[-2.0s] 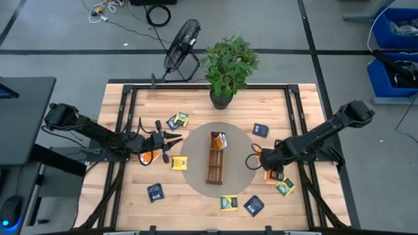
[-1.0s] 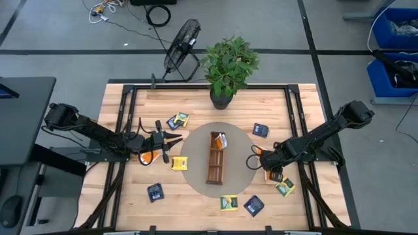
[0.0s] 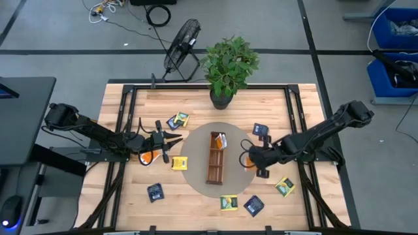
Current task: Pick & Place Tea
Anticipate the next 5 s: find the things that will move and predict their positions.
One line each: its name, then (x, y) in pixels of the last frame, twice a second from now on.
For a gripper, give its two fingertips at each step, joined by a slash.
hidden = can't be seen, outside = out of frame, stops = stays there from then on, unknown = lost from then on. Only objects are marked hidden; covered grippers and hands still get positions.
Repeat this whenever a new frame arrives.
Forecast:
orange tea packet: (253, 162) (237, 154) (226, 147) (217, 142) stops
robot's right gripper: (252, 157)/(252, 157) (235, 146)/(235, 146) (222, 136)/(222, 136) (213, 136)/(213, 136) (215, 137)/(215, 137) (219, 137)/(218, 137) (222, 136)/(218, 133) (223, 134)/(222, 128) (224, 135)/(225, 128) (229, 146)/(231, 140) (241, 147)/(245, 143)

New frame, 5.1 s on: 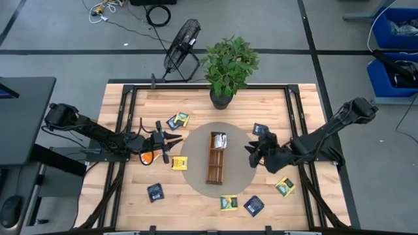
orange tea packet: (264, 155) (264, 155) (264, 155) (264, 155) (264, 155) (264, 154) (264, 154) (265, 155) (262, 155) (252, 156) (238, 152)
robot's left gripper: (182, 136)/(183, 139) (183, 148)/(182, 151) (171, 145)/(171, 148) stops
robot's right gripper: (245, 147)/(249, 143) (253, 155)/(257, 152) (257, 162)/(261, 160) (263, 165)/(268, 164) (264, 168)/(268, 163) (265, 164)/(267, 158) (266, 165)/(268, 159) (266, 164)/(268, 159) (266, 162)/(266, 162) (253, 160)/(253, 160) (240, 154)/(240, 154)

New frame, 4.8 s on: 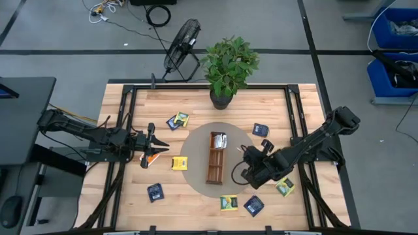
orange tea packet: (245, 154) (227, 150) (221, 143) (218, 140) stops
robot's right gripper: (246, 156)/(246, 156) (227, 149)/(227, 149) (221, 137)/(221, 137) (215, 137)/(215, 137) (217, 142)/(217, 142) (220, 134)/(220, 134) (219, 135)/(219, 135) (216, 132)/(220, 130) (217, 142)/(221, 140) (216, 145)/(221, 143) (218, 143)/(218, 143)

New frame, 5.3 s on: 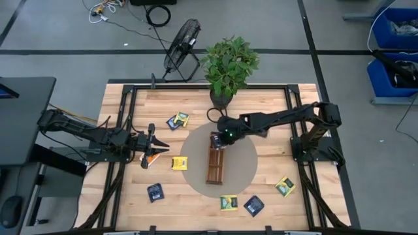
robot's right gripper: (218, 143)/(218, 143) (217, 138)/(217, 138) (217, 136)/(217, 136) (216, 141)/(216, 141) (215, 141)/(216, 141) (213, 138)/(217, 136) (215, 143)/(218, 139) (223, 166)/(226, 161) (247, 175)/(251, 171) (278, 186)/(286, 183) (280, 186)/(291, 183)

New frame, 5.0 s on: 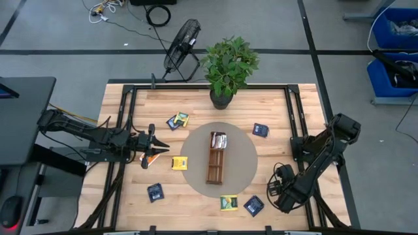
green and yellow tea packet: hidden hidden hidden hidden hidden hidden (269, 183) (265, 179) (260, 175) (245, 160) (230, 152)
robot's right gripper: (280, 186)/(291, 183) (280, 184)/(290, 182) (283, 180)/(292, 178) (285, 182)/(293, 180) (269, 180)/(276, 178) (272, 181)/(279, 179) (274, 181)/(279, 179) (277, 178)/(277, 178) (268, 172)/(269, 172) (255, 159)/(255, 159) (239, 152)/(239, 152)

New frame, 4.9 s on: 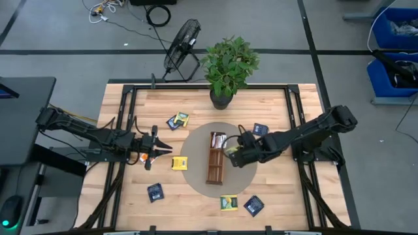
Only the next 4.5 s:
green and yellow tea packet: (232, 152) (223, 150) (219, 145) (217, 145) (215, 148) (213, 151) (211, 155) stops
robot's left gripper: (173, 148)/(172, 152) (178, 151)/(177, 154) (195, 144)/(194, 153) (208, 141)/(209, 150) (209, 144)/(209, 146) (207, 149)/(207, 149) (205, 155)/(205, 155) stops
robot's right gripper: (241, 152)/(241, 152) (231, 147)/(231, 147) (224, 143)/(224, 143) (219, 141)/(219, 141) (218, 141)/(218, 141) (218, 149)/(219, 146) (216, 154)/(217, 147) (214, 156)/(215, 149) (213, 155)/(214, 149) (213, 152)/(213, 152)

